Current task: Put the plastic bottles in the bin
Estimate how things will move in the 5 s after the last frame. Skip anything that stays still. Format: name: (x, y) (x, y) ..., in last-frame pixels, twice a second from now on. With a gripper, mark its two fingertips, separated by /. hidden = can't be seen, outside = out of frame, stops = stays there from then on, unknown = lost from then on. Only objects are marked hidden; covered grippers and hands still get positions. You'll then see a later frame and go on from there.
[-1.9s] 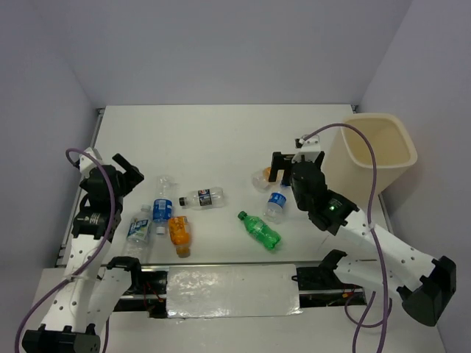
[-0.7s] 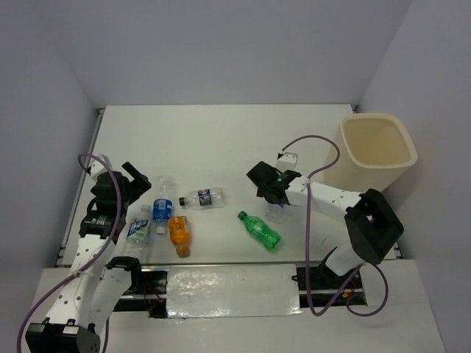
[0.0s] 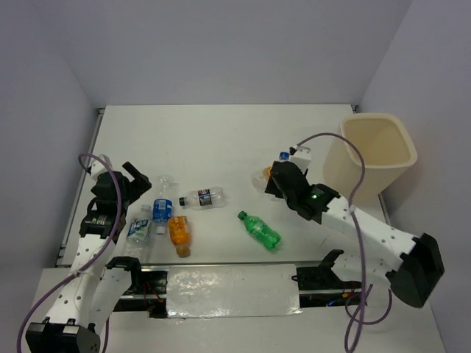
green bottle: (261, 231) (261, 231) (261, 231) (261, 231) (261, 231) (264, 226) (306, 154) hidden hidden hidden hidden
robot's right gripper: (270, 181)/(286, 185) (355, 126)/(370, 139) (362, 137)/(384, 158) (281, 144)/(310, 136) (248, 218)/(267, 203) (254, 228)/(266, 221) (294, 140)/(314, 144) (386, 127)/(402, 141) (371, 122)/(397, 139) (287, 130)/(316, 116) (267, 178)/(271, 154)

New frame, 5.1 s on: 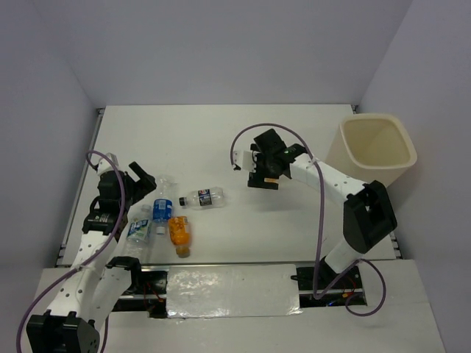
clear bottle with black cap and black label: (203, 199) (203, 199) (203, 199) (203, 199) (203, 199) (203, 199) (203, 199) (204, 199) (206, 198) (212, 191) (226, 185)
robot's left gripper: (132, 190)/(152, 177) (131, 192)/(151, 179) (128, 189)/(149, 176) (128, 189)/(149, 176) (128, 189)/(148, 176) (137, 187)/(157, 176) (183, 186)/(202, 192) (195, 192)/(212, 203) (203, 197)/(218, 209) (208, 184)/(220, 194) (223, 185)/(233, 198)
robot's right gripper: (267, 183)/(269, 159) (261, 193)/(261, 171) (263, 169)/(271, 151) (357, 108)/(384, 115) (367, 114)/(397, 128) (293, 114)/(322, 113) (268, 172)/(292, 172) (268, 175)/(290, 174) (270, 174)/(292, 172) (262, 176)/(280, 173) (236, 184)/(244, 175)

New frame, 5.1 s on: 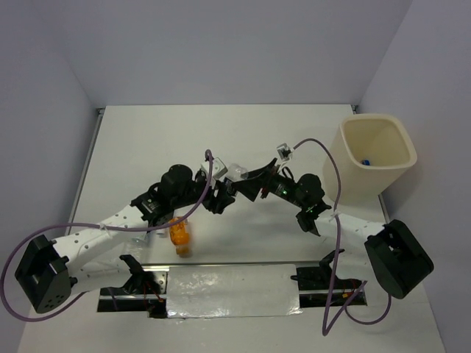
clear bottle with black cap and black label: (229, 183) (248, 173) (265, 159) hidden hidden hidden (374, 163) stops
orange bottle: (180, 235) (180, 235) (180, 235) (180, 235) (180, 235) (180, 235) (180, 234) (190, 230) (210, 218) (221, 210) (220, 204)
robot's left gripper: (226, 187)/(235, 199) (232, 185)/(245, 205) (200, 176)/(223, 184) (175, 181)/(199, 181) (164, 193)/(189, 188) (170, 211)/(194, 207) (168, 234)/(192, 230) (177, 234)/(194, 233) (207, 215)/(223, 221) (213, 210)/(229, 218) (213, 205)/(229, 213)
robot's right gripper: (232, 183)/(240, 175) (232, 174)/(240, 169) (305, 110)/(326, 118) (378, 107)/(396, 119) (380, 110)/(401, 124) (304, 80)/(336, 79) (253, 143)/(273, 140) (250, 172)/(267, 168) (229, 190)/(241, 182) (219, 192)/(229, 187) (219, 198)/(228, 189)

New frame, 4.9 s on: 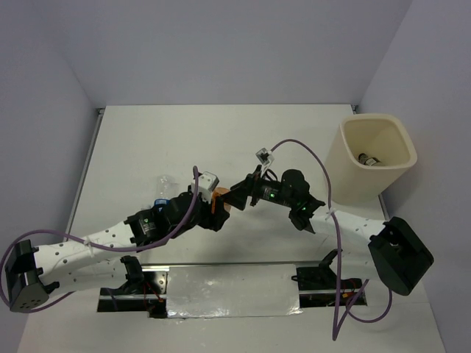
orange bottle: (219, 204) (229, 190) (242, 171) hidden hidden hidden hidden hidden hidden hidden hidden
tall clear bottle with white cap and blue label: (163, 205) (163, 205) (163, 205) (163, 205) (163, 205) (163, 205) (164, 205) (188, 199) (221, 194) (246, 176) (315, 119)
robot's left gripper: (213, 205)/(229, 214) (212, 201)/(229, 209) (201, 196)/(225, 203) (185, 194)/(209, 196) (160, 206)/(183, 199) (149, 216)/(173, 207) (156, 217)/(178, 210) (176, 209)/(191, 208) (213, 207)/(226, 212) (212, 202)/(234, 210) (194, 199)/(218, 203)
robot's right gripper: (220, 197)/(230, 188) (217, 197)/(222, 192) (280, 127)/(298, 129) (382, 113)/(404, 128) (325, 108)/(357, 113) (267, 144)/(292, 139) (260, 159)/(282, 153) (252, 168)/(270, 164) (226, 178)/(242, 176) (226, 171)/(238, 169) (357, 89)/(380, 100)

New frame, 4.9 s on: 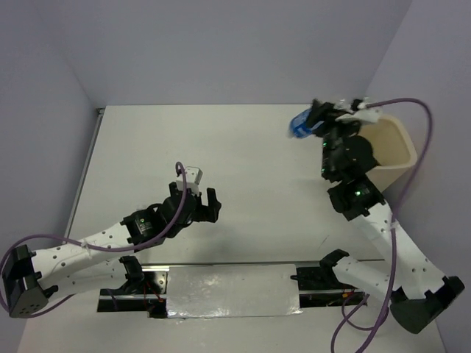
tall clear bottle with white cap and blue label: (315, 119) hidden hidden (363, 162) (363, 162) (363, 162) (363, 162) (363, 162) (363, 162) (363, 162) hidden
large clear bottle with blue-green label: (138, 233) (138, 233) (138, 233) (138, 233) (140, 233) (156, 232) (162, 230) (184, 197) (202, 190) (218, 180) (318, 120)
robot's left gripper: (196, 199)/(220, 203) (185, 203)/(209, 204) (169, 206)/(193, 201) (135, 216)/(157, 202) (126, 226)/(146, 208) (146, 224)/(166, 212) (154, 219)/(172, 210) (179, 181)/(194, 174) (197, 174)/(212, 169) (198, 172)/(215, 165) (166, 165)/(185, 154)
robot's right gripper: (316, 99)/(338, 105) (398, 97)/(423, 113) (374, 99)/(405, 114) (289, 103)/(319, 101) (259, 133)/(283, 131) (259, 137)/(282, 135) (259, 153)/(281, 150) (228, 191)/(241, 178) (195, 199)/(211, 186) (199, 187)/(208, 182) (293, 120)/(311, 123)

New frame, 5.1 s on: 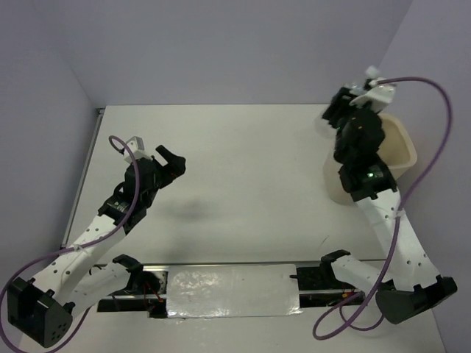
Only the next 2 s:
large clear bottle with blue-green label: (347, 102) (375, 125) (384, 133) stops
robot's left gripper: (164, 169)/(183, 158) (162, 178)/(182, 168) (160, 179)/(181, 169) (156, 181)/(178, 171) (148, 189)/(170, 178)
robot's right gripper: (336, 97)/(356, 104) (373, 119)/(394, 127) (368, 125)/(396, 137) (309, 126)/(339, 128) (266, 177)/(291, 175)

